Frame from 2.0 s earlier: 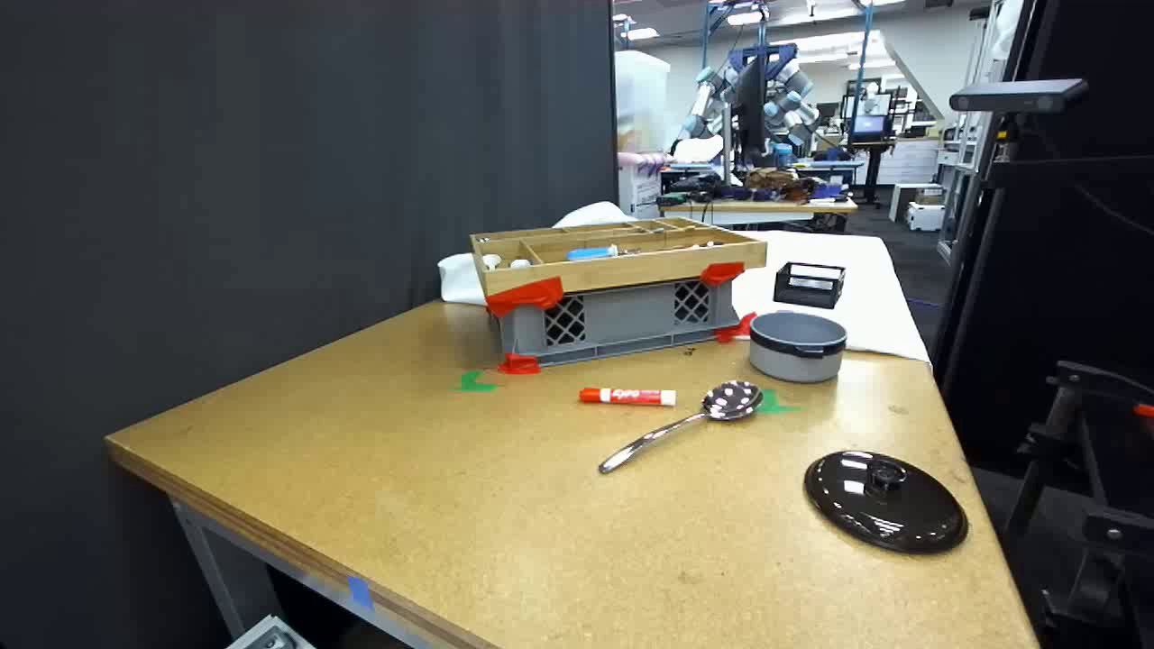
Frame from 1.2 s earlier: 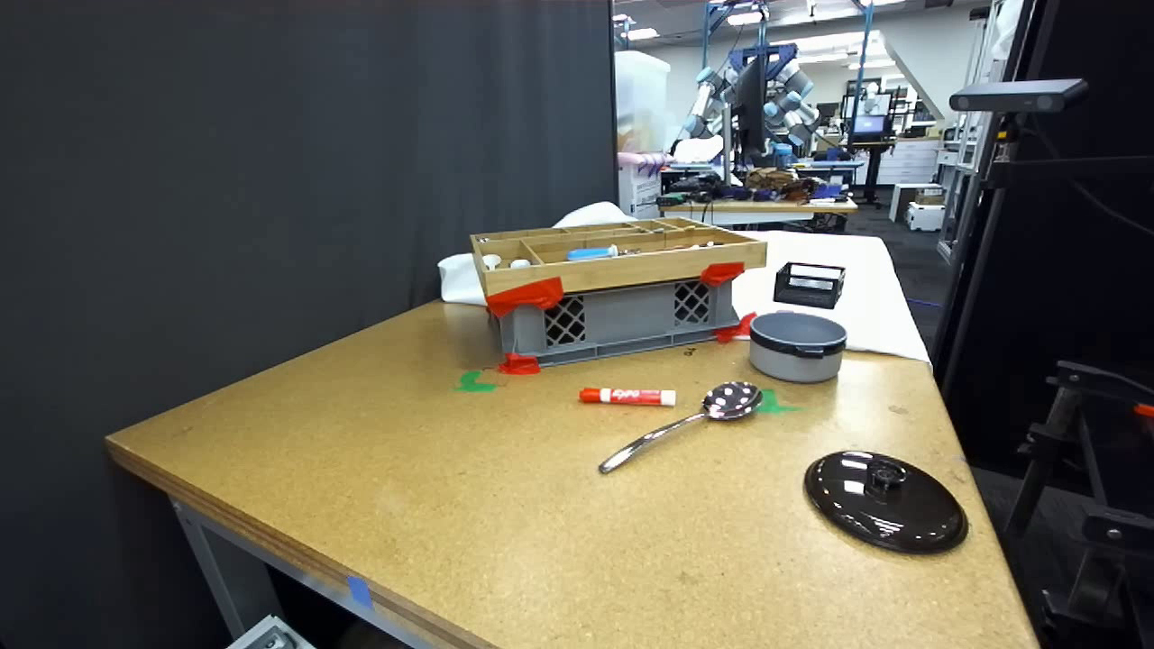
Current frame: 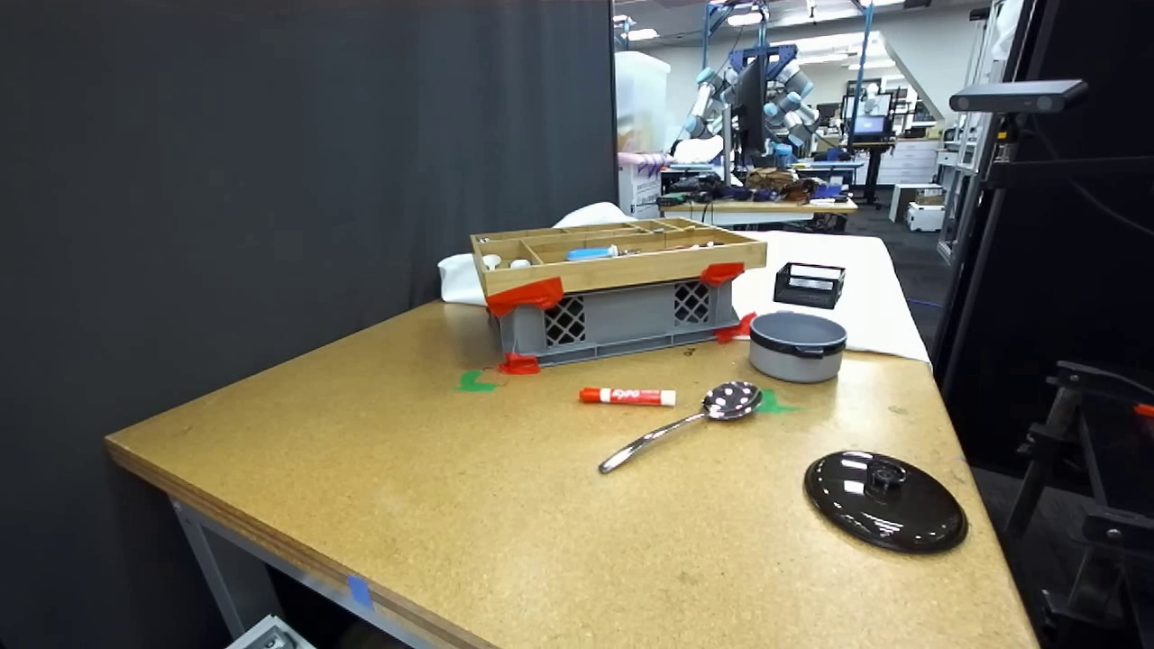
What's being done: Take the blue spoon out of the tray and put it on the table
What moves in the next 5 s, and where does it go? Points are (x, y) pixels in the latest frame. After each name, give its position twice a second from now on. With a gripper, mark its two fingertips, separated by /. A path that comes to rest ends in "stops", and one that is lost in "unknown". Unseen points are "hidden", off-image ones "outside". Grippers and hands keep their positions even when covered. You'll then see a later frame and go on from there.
gripper: (912, 4)/outside (816, 24)/(786, 16) (789, 41)/(754, 40) (782, 61)/(736, 58) (727, 114)/(667, 113) (704, 132)/(648, 129) (700, 148)/(648, 147) (701, 148)/(648, 148) (699, 153)/(649, 154) (689, 177)/(641, 180) (675, 201)/(650, 203)

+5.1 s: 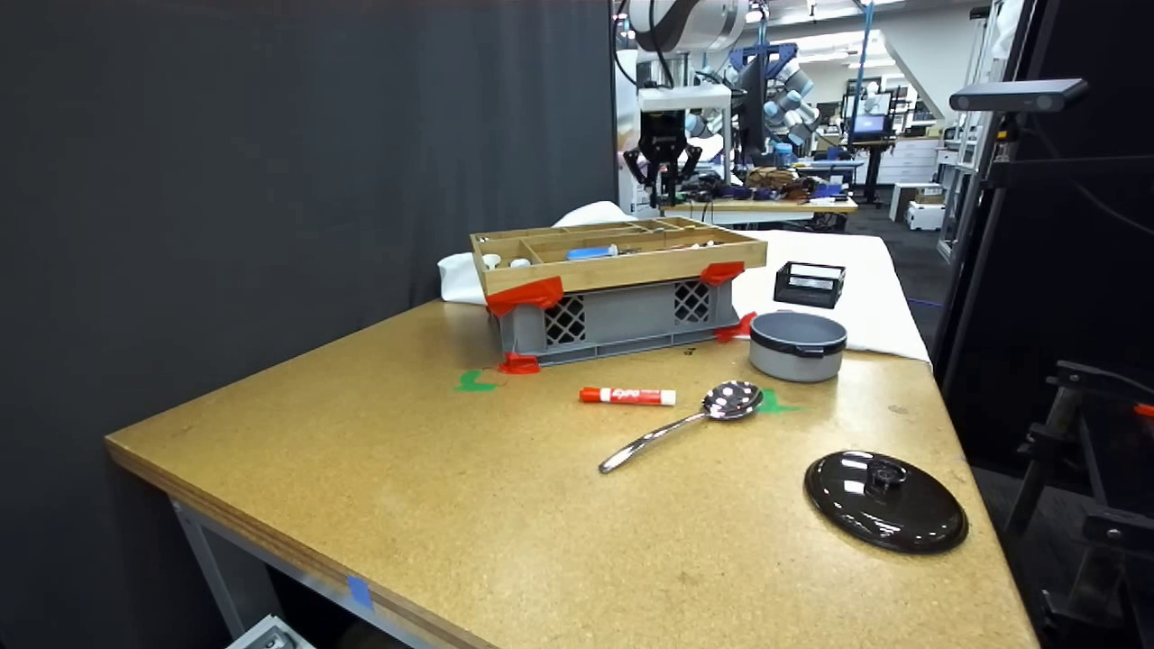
gripper: (671, 206)/(654, 208) (668, 219)/(655, 221) (667, 225)/(656, 227) (666, 222)/(652, 224) (667, 229)/(652, 231) (665, 229)/(653, 230) (671, 228)/(650, 231) (669, 233)/(652, 235) (663, 236)/(653, 237) (661, 198)/(652, 198) (664, 183)/(654, 185)

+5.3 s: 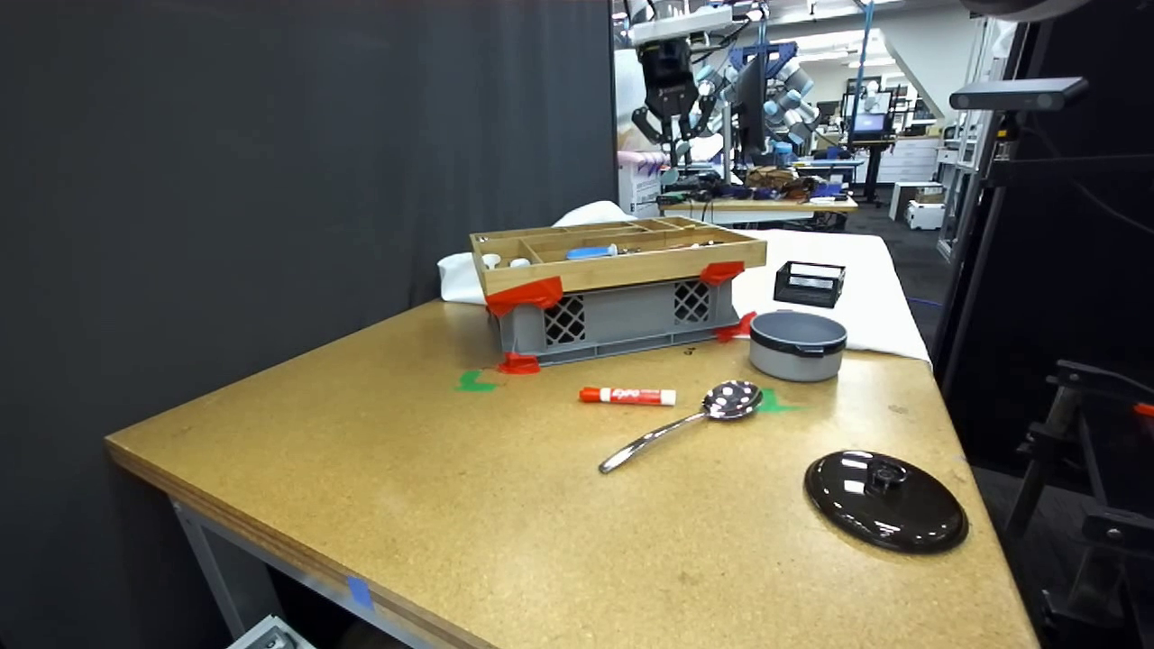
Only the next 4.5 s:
light blue spoon: (674, 159) (707, 124) (716, 123) (740, 119) (767, 114) (808, 108) (816, 157) (811, 215) (804, 254) hidden
gripper: (688, 166)/(678, 168) (725, 123)/(714, 125) (733, 120)/(721, 121) (735, 122)/(724, 123) (791, 97)/(779, 99) (842, 76)/(831, 77) (843, 139)/(833, 141) (832, 203)/(822, 206) (830, 240)/(814, 245) (839, 212)/(798, 223)

